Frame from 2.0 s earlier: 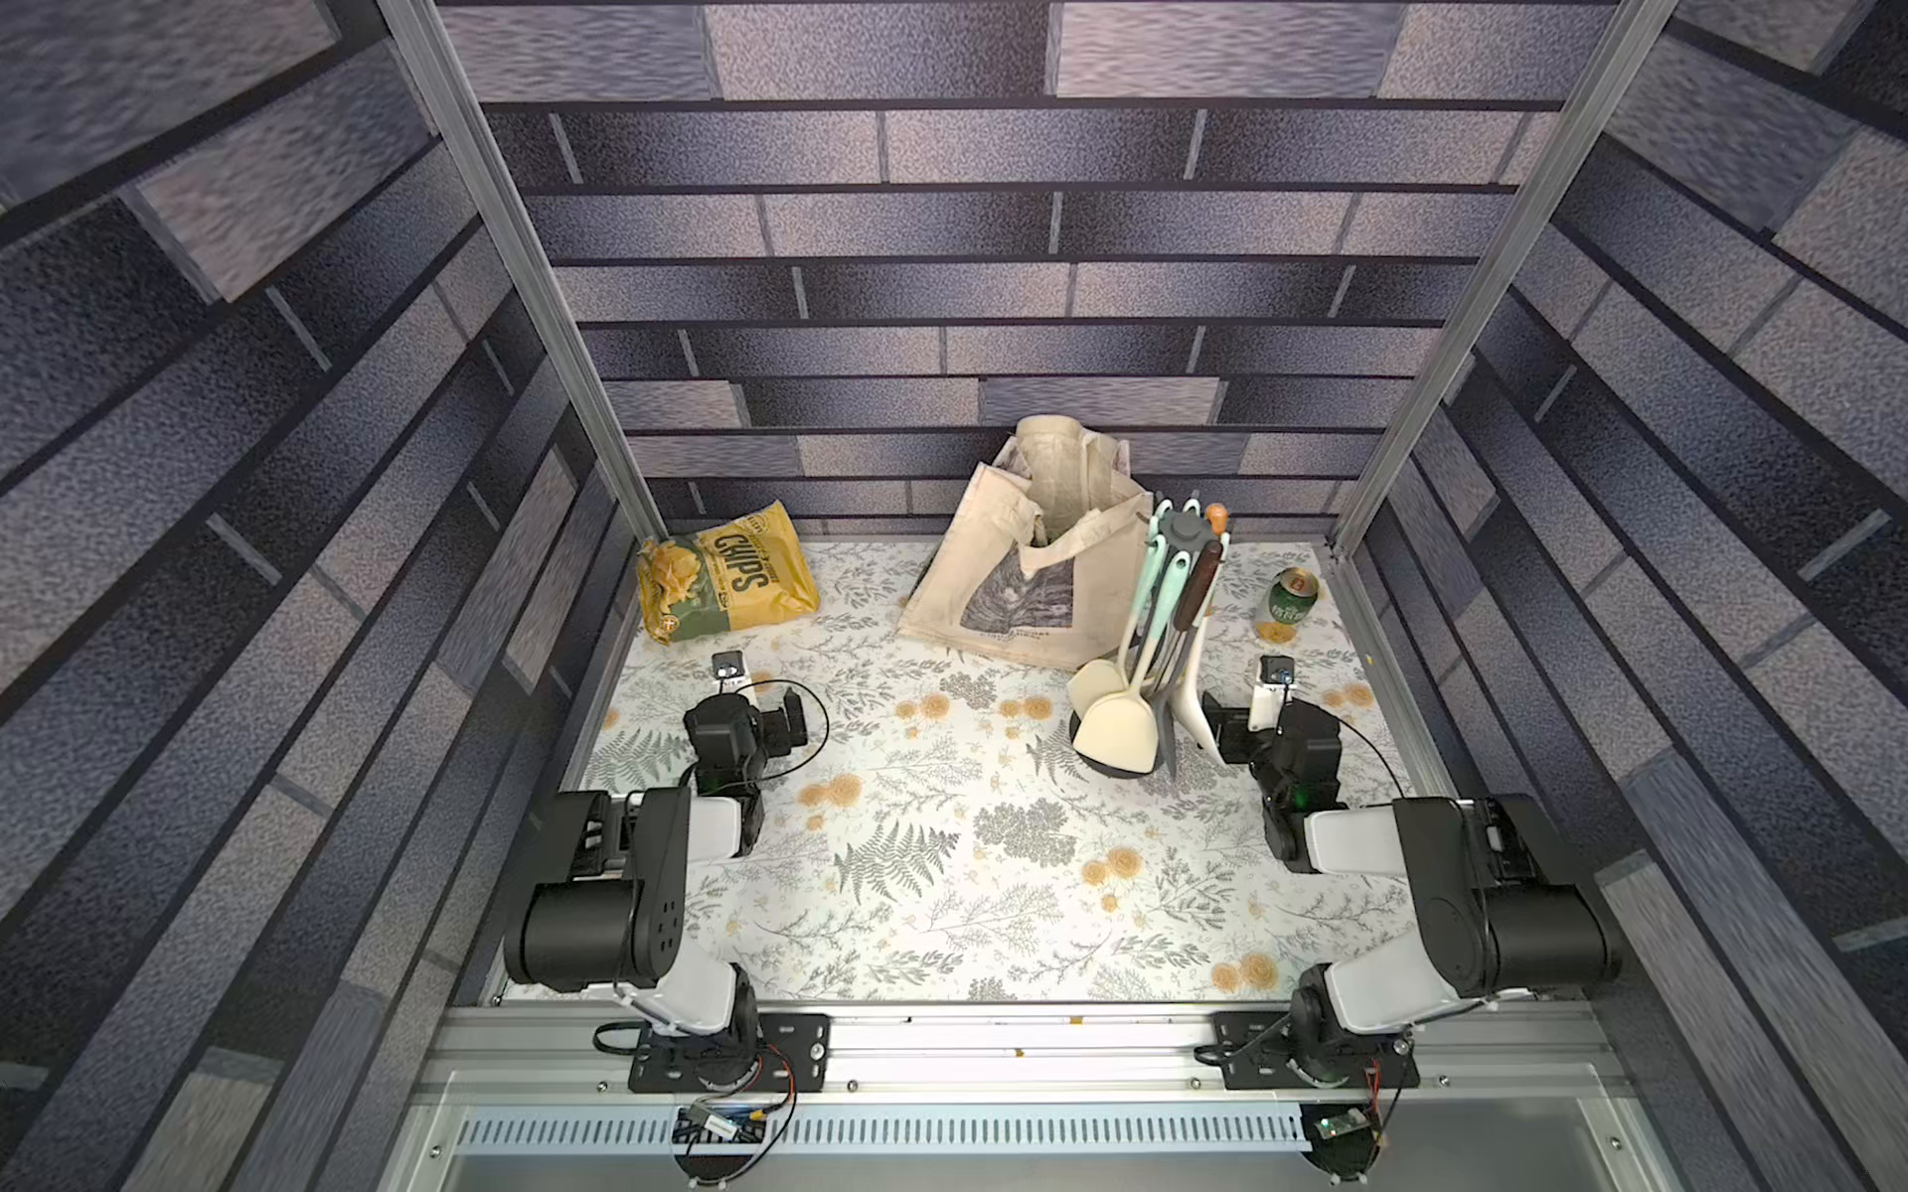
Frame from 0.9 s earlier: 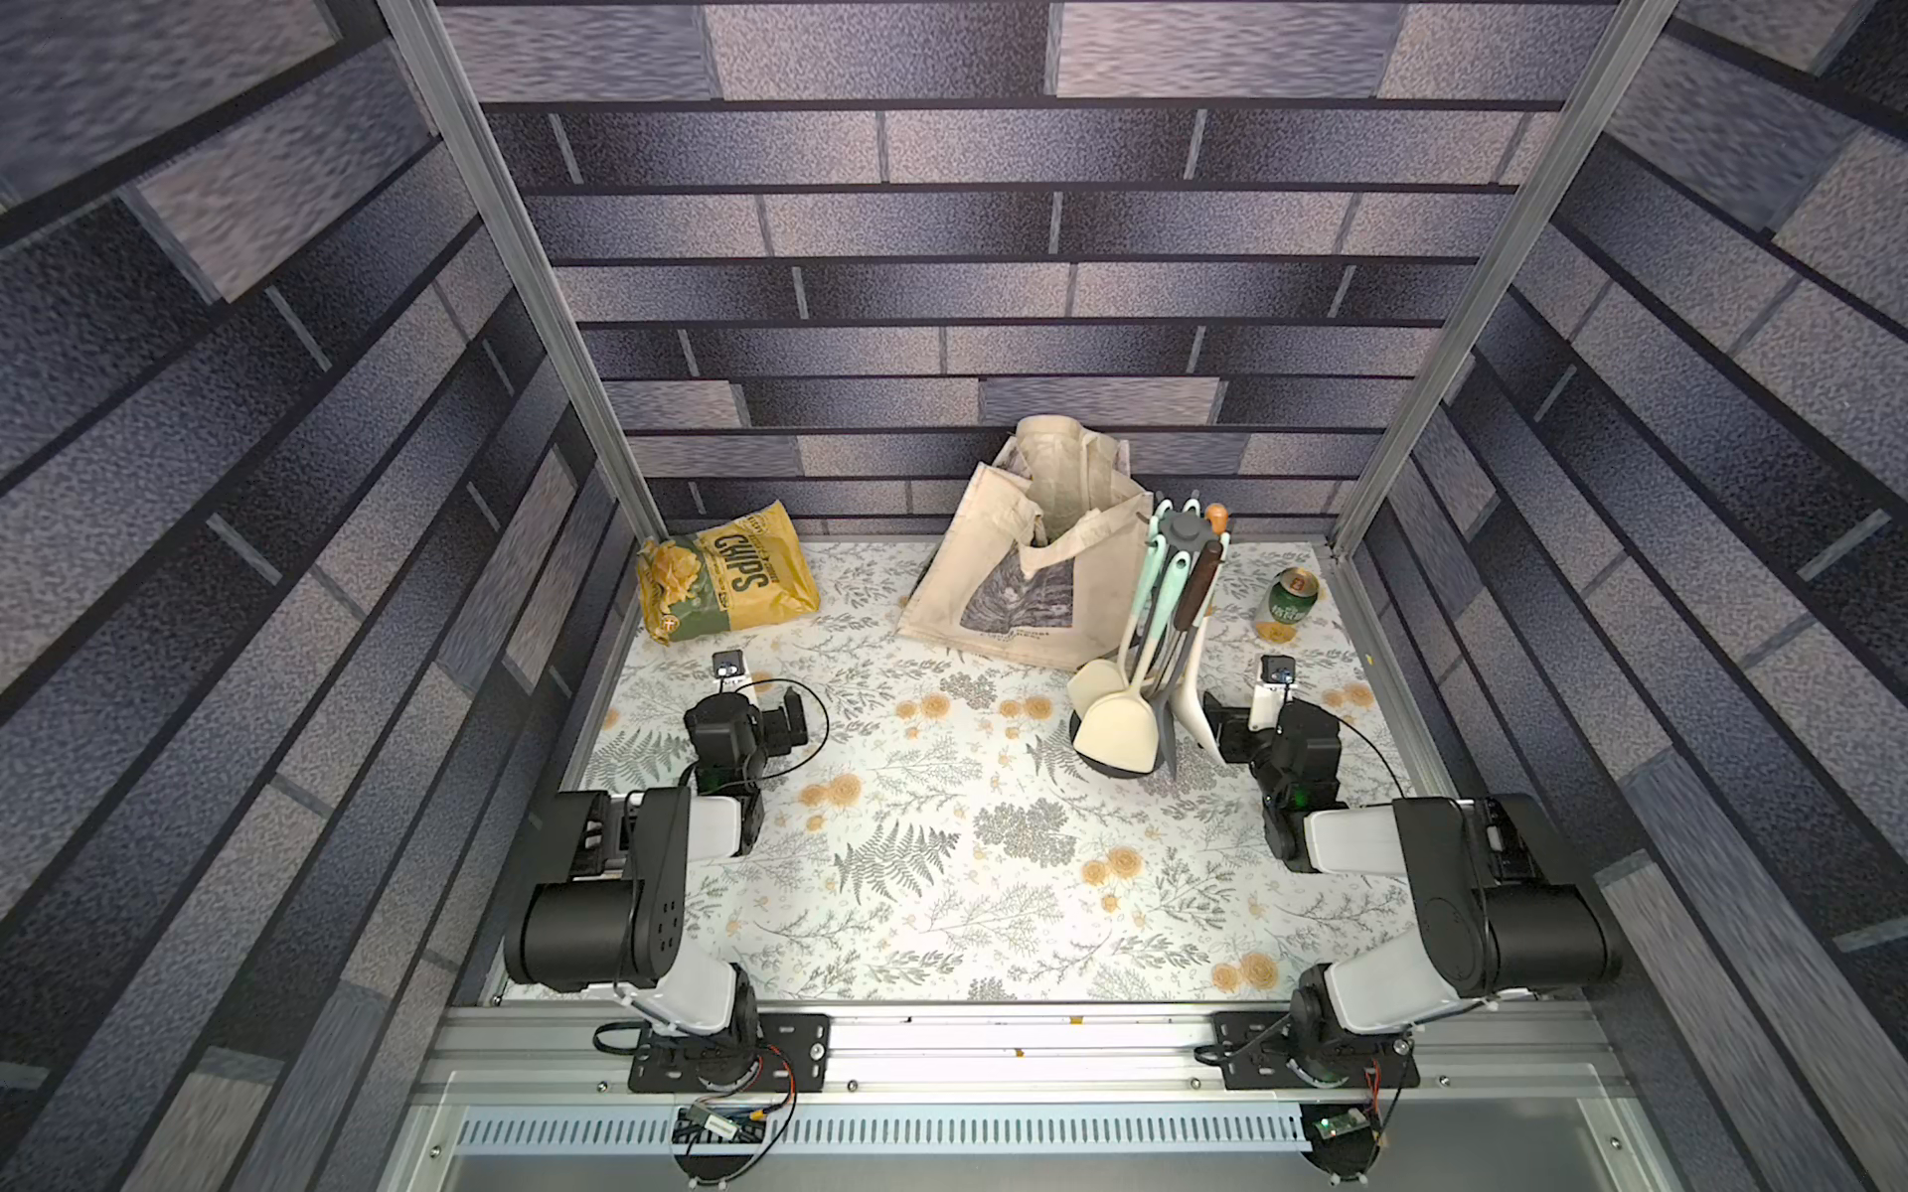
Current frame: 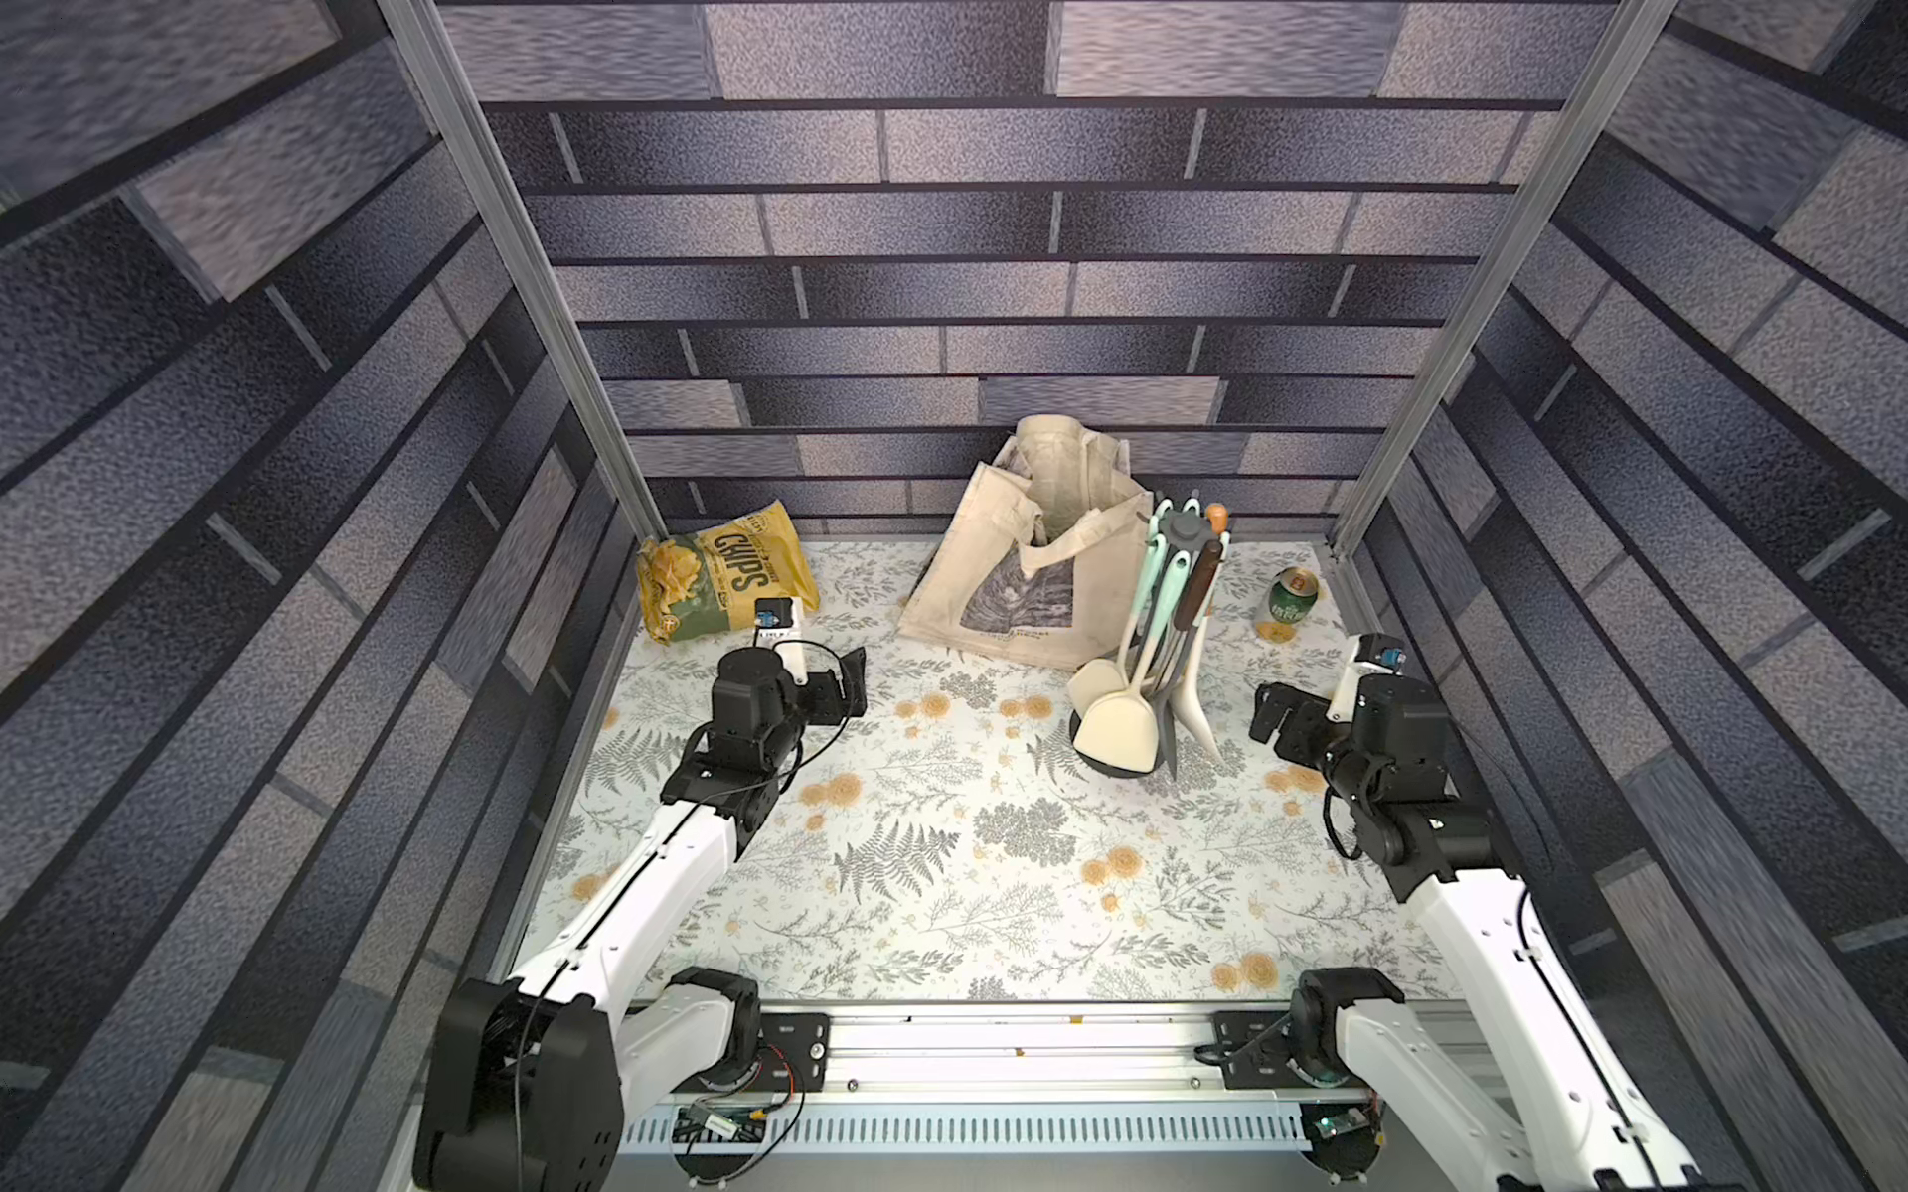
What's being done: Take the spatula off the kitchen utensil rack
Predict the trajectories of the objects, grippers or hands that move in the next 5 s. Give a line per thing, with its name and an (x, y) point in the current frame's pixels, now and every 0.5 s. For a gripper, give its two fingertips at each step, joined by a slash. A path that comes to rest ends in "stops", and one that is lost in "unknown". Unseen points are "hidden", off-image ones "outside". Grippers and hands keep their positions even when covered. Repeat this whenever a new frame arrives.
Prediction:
left gripper: (784, 647)/(862, 650) (871, 634)/(943, 652) (956, 623)/(1021, 647) (1027, 619)/(1077, 646) (1051, 611)/(1086, 632) (1074, 616)/(1098, 634) (1124, 653)/(1145, 668) (1150, 662)/(1169, 674) (1151, 652)/(1167, 664) (1144, 644)/(1159, 654) (1136, 645)/(1151, 654)
right gripper: (1261, 688)/(1333, 682) (1243, 702)/(1304, 688) (1213, 678)/(1263, 666) (1206, 658)/(1245, 649) (1189, 655)/(1221, 643) (1179, 648)/(1207, 636) (1178, 649)/(1200, 637) stops

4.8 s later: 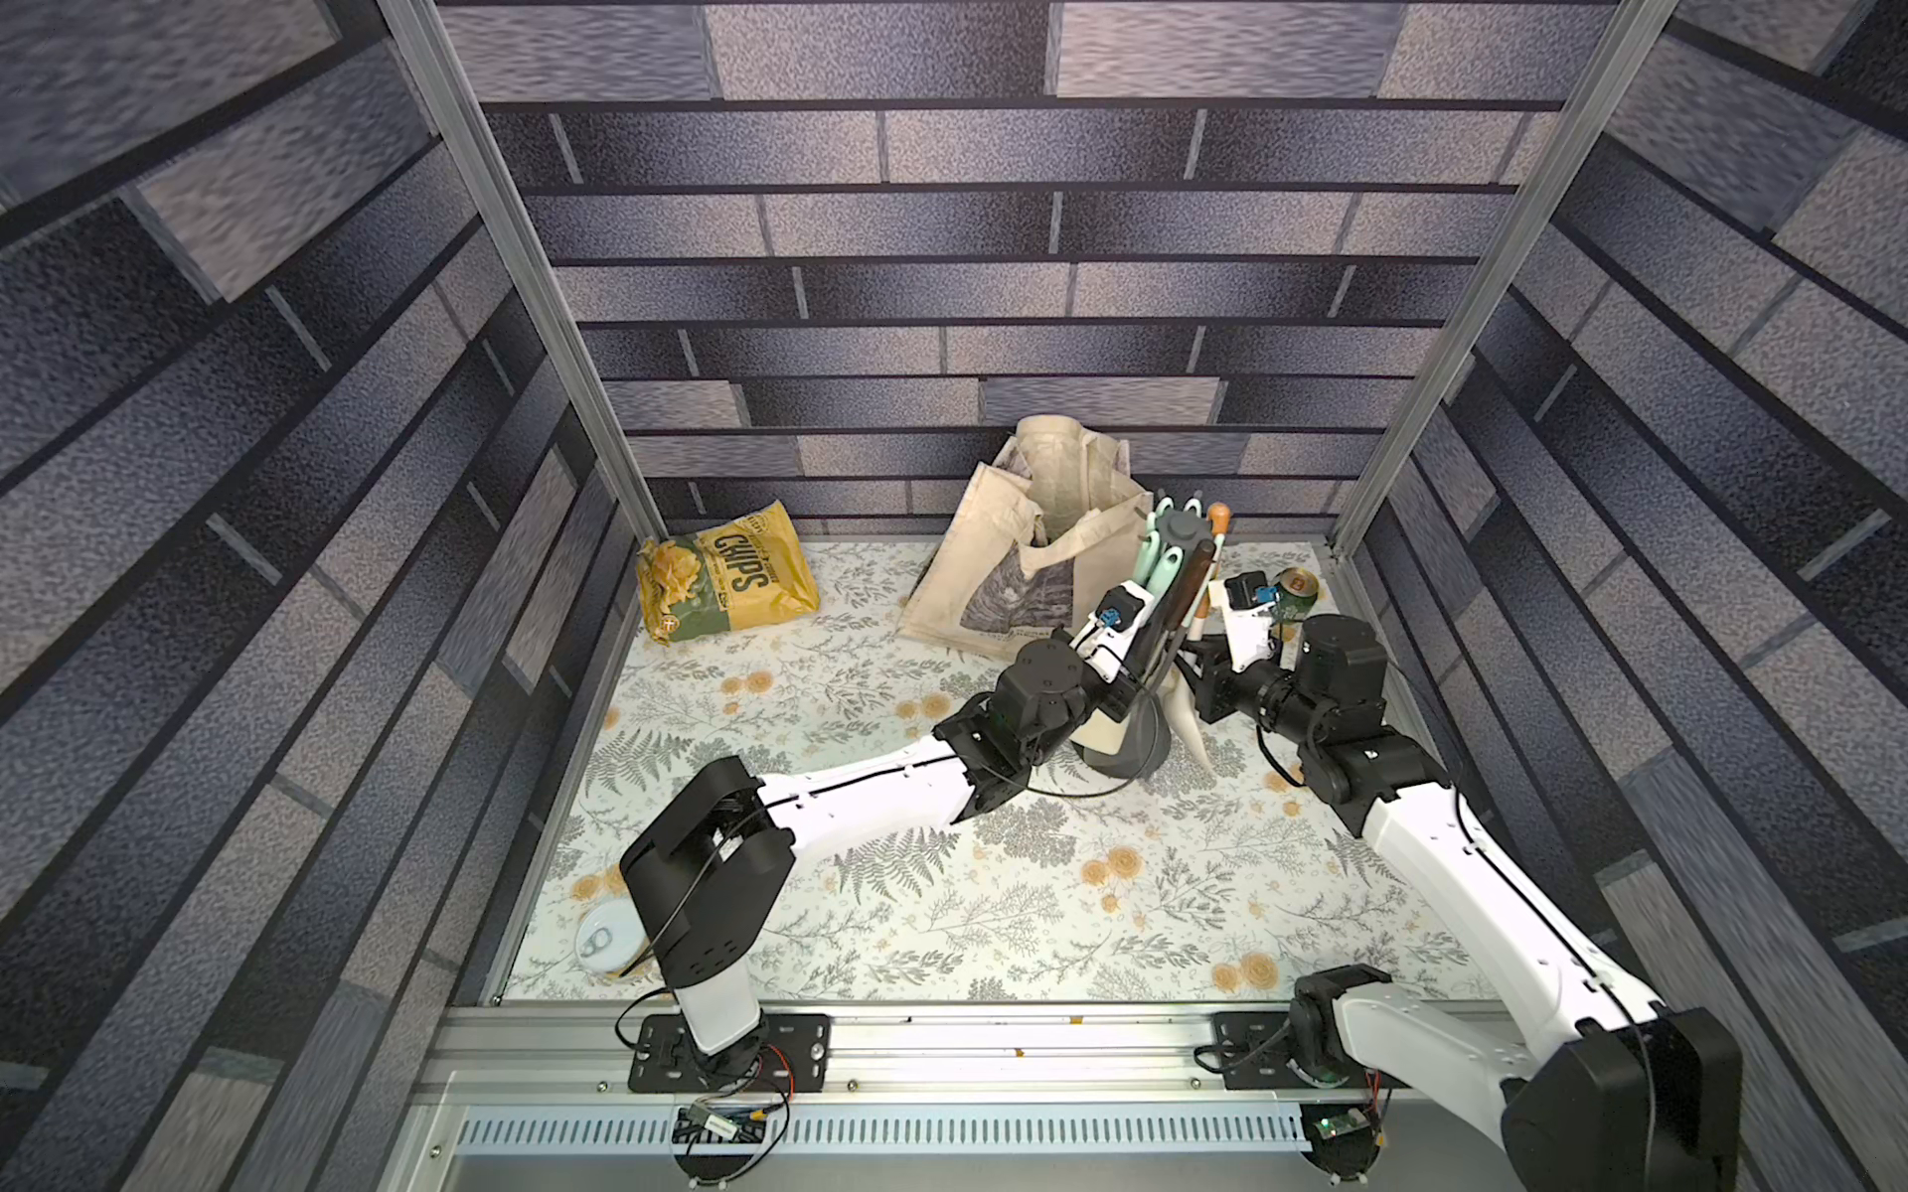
cream spatula with mint handle: (1124, 670) (1121, 679) (1119, 686) (1113, 692) (1052, 693) (954, 698) (864, 709) (792, 708) (756, 717) (737, 740) (715, 754)
left gripper: (1139, 641)/(1154, 650) (1133, 649)/(1148, 658) (1131, 654)/(1146, 663) (1125, 661)/(1139, 670) (1062, 654)/(1077, 661) (956, 645)/(971, 648) (866, 644)/(881, 647) (802, 626)/(817, 629) (768, 615)/(783, 618) (749, 629)/(764, 632) (724, 639)/(739, 642)

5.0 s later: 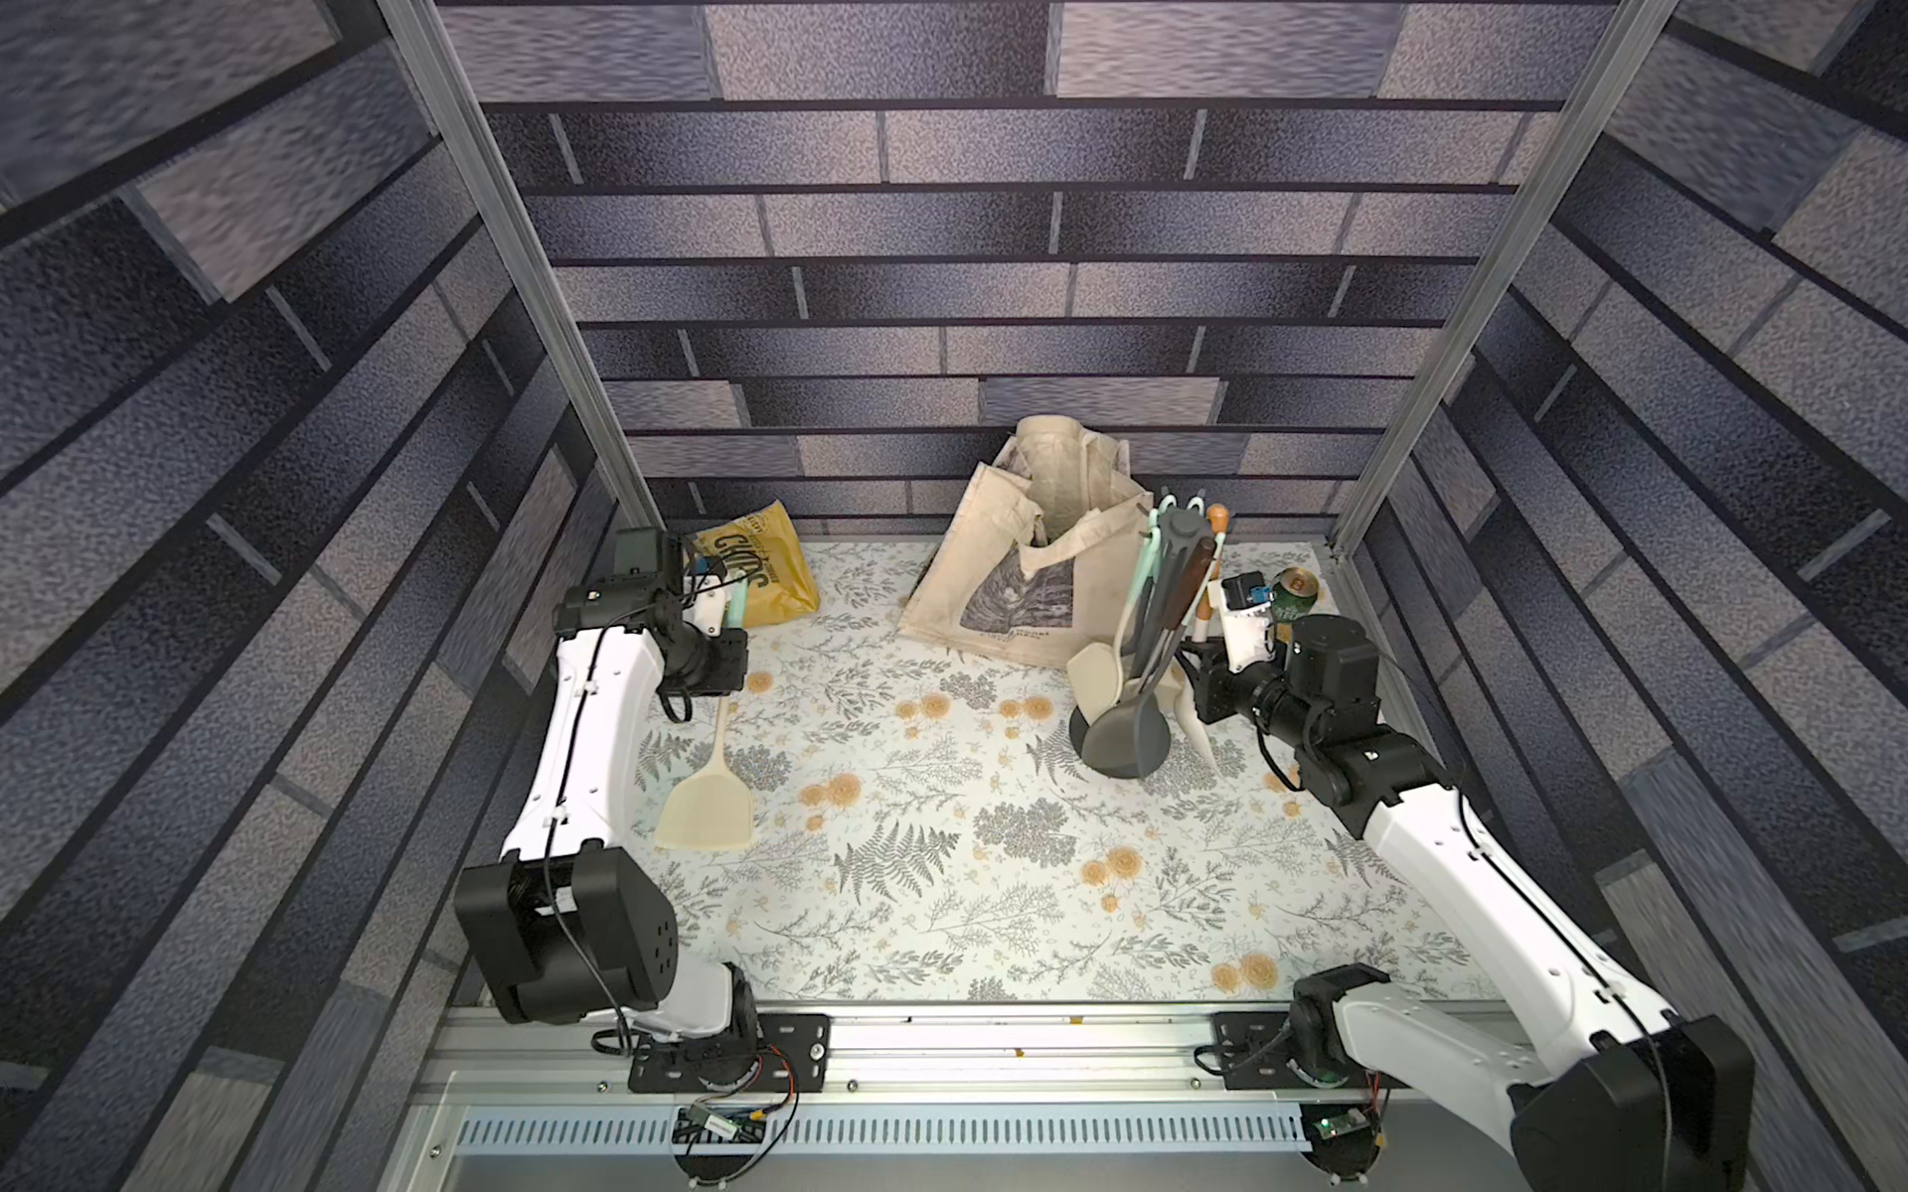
cream spatula with mint handle: (715, 754) (706, 760) (699, 765) (696, 772) (694, 781) stops
left gripper: (724, 638)/(739, 641) (715, 653)/(730, 656) (711, 669)/(726, 672) (712, 688)/(727, 691) (712, 706)/(727, 709) (711, 715)/(728, 719) (707, 715)/(733, 721) (709, 662)/(742, 666) (779, 629)/(810, 634) (862, 600)/(892, 607) (989, 584)/(1016, 596)

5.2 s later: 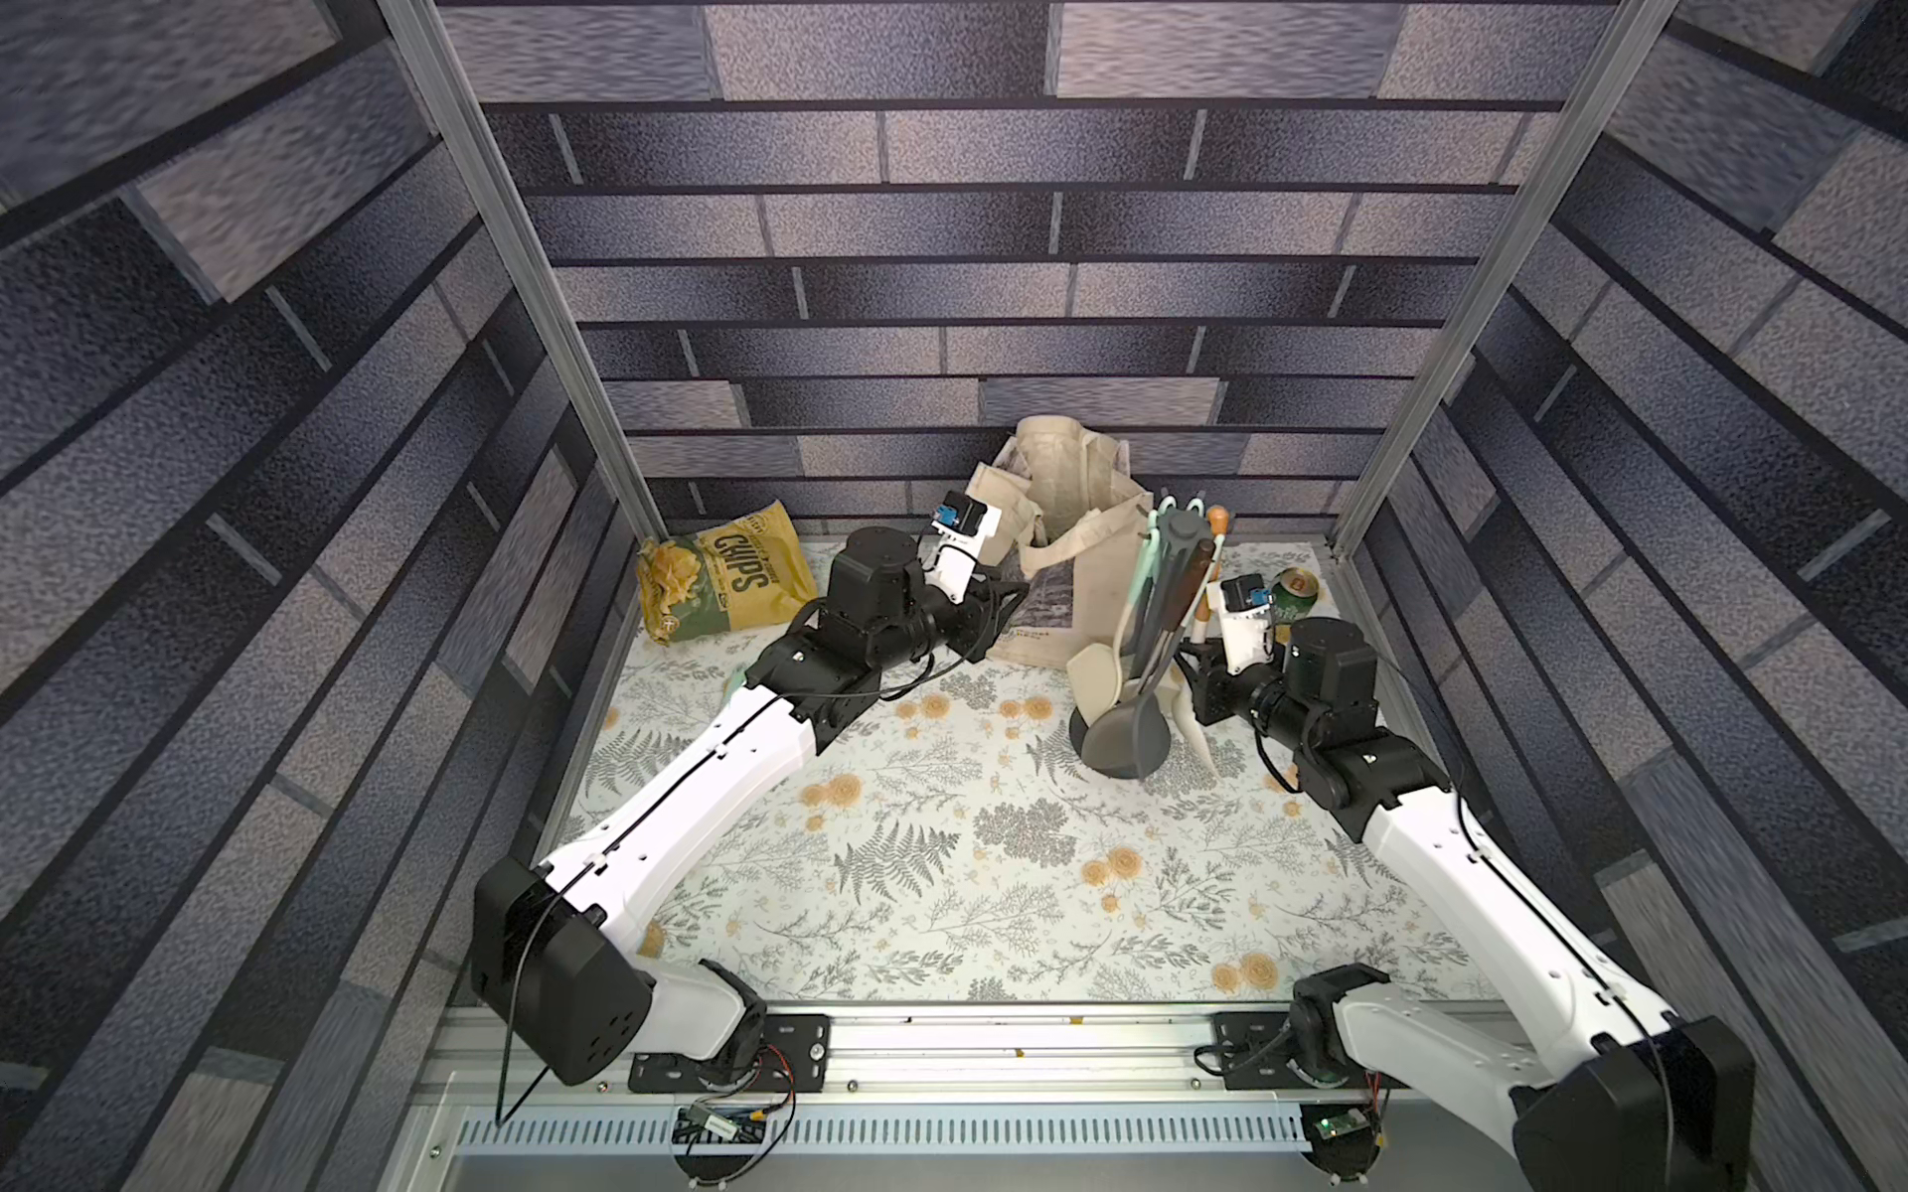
cream turner with mint handle: (1115, 638) (1115, 638) (1115, 638) (1115, 638) (1115, 638) (1115, 638) (1116, 638) (1114, 642) (1097, 650) (1079, 651) (1054, 649)
left gripper: (1008, 575)/(1035, 587) (1037, 560)/(1058, 575) (1082, 581)/(1103, 599) (1111, 586)/(1130, 606) (1132, 588)/(1150, 609) (1136, 580)/(1154, 597) (1139, 573)/(1156, 588) (1137, 579)/(1151, 591) (1127, 583)/(1139, 592) (1112, 580)/(1124, 589) (1089, 573)/(1101, 582)

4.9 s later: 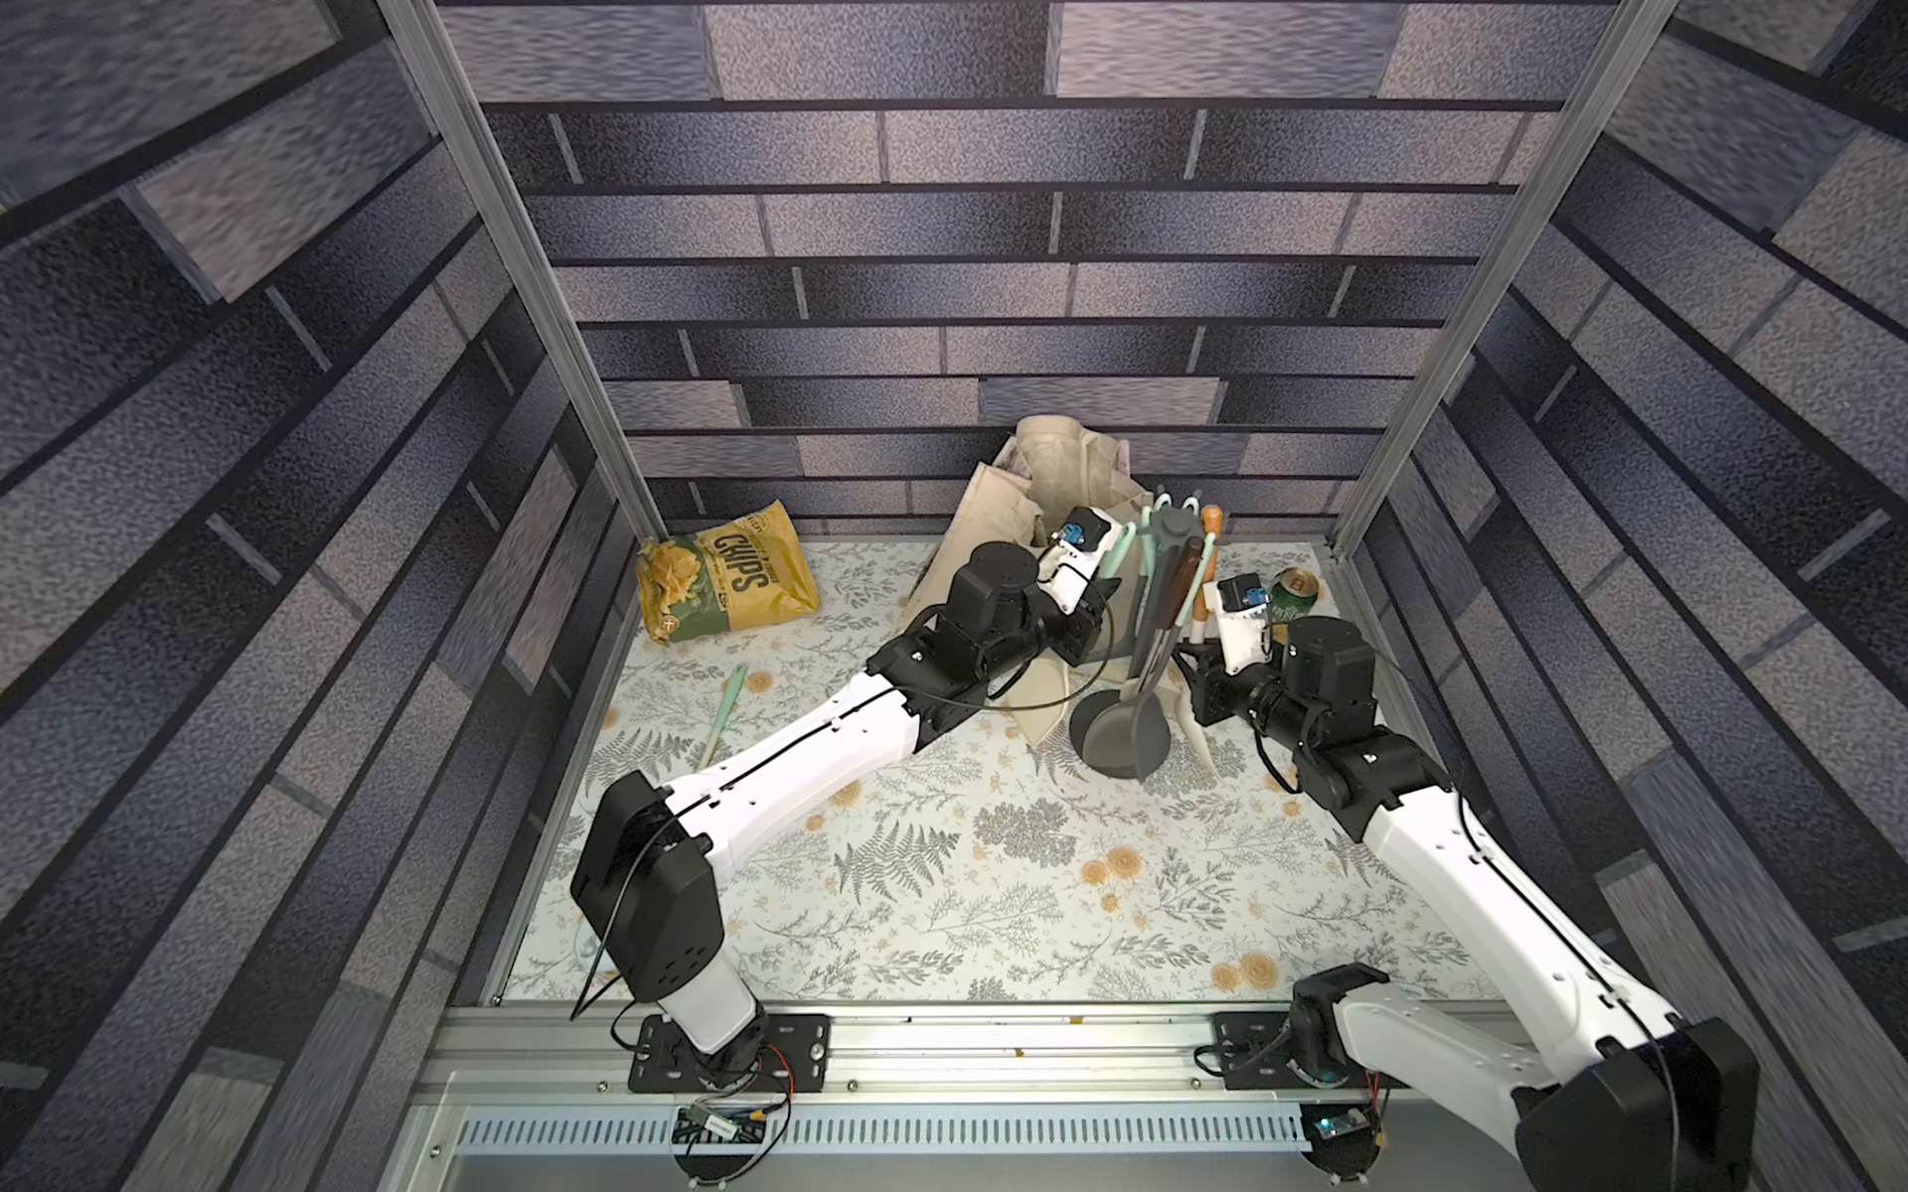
cream turner with mint handle: (1064, 653) (1011, 634) (948, 619) (868, 617) (811, 638) (781, 665) (779, 693) (778, 722) (781, 745) (783, 758) (775, 764)
left gripper: (1100, 578)/(1112, 587) (1047, 554)/(1059, 561) (986, 532)/(998, 538) (906, 521)/(918, 527) (844, 530)/(856, 533) (814, 551)/(829, 554) (806, 581)/(821, 584) (797, 613)/(812, 616) (792, 644)/(807, 646) (789, 666)/(804, 666) (784, 675)/(799, 675)

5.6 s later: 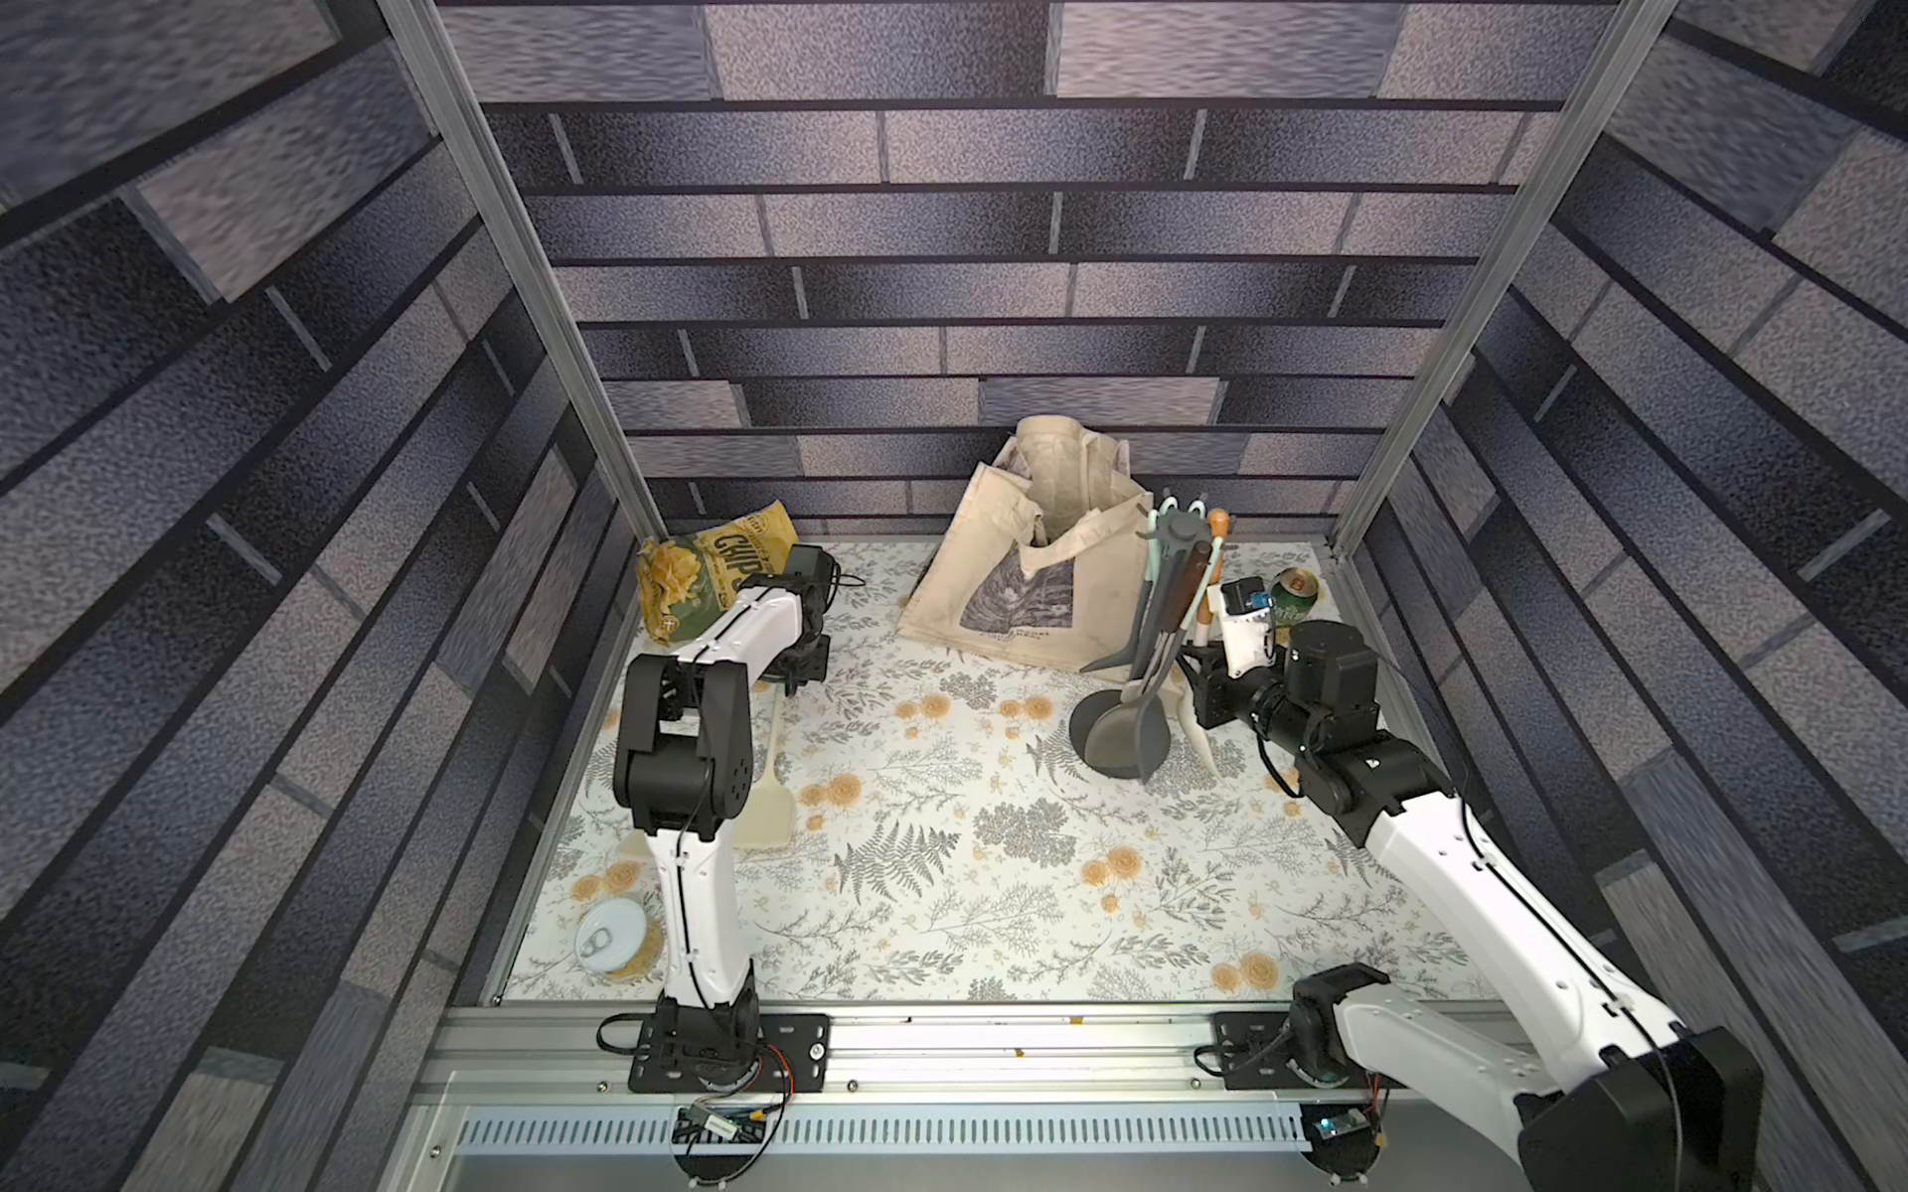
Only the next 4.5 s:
left gripper: (778, 685)/(793, 685) (772, 689)/(787, 689) (766, 691)/(790, 691) (769, 685)/(796, 685) (879, 611)/(909, 617) (1002, 619)/(1029, 631) (1094, 662)/(1115, 676) (1122, 654)/(1141, 671) (1148, 639)/(1166, 657) (1160, 623)/(1178, 641)

